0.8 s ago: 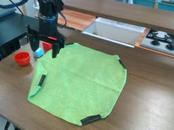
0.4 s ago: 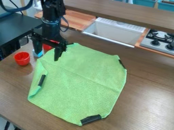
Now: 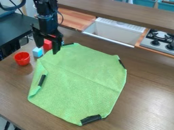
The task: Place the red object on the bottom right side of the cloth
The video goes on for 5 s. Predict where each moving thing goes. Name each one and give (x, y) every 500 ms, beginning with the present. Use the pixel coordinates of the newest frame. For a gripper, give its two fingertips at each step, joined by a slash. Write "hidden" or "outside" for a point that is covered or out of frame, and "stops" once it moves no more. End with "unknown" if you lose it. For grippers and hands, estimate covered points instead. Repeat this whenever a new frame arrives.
red arch block: (51, 43) (51, 43) (51, 43) (51, 43) (51, 43) (51, 43) (51, 43) (53, 37) (61, 39) (72, 60) (79, 79)
black robot gripper: (39, 47)/(55, 54) (36, 40)/(50, 46) (37, 39)/(51, 44) (39, 39)/(52, 43) (41, 38)/(54, 43) (42, 42)/(53, 45) (44, 45)/(53, 48) (46, 40)/(55, 43) (53, 42)/(62, 47) (65, 63)/(70, 71) (72, 82)/(75, 91)

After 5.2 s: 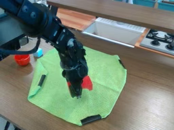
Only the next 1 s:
red arch block: (80, 85) (81, 93) (81, 96)
black robot gripper: (74, 87)/(76, 97) (75, 95)/(77, 104) (75, 96)/(77, 107)

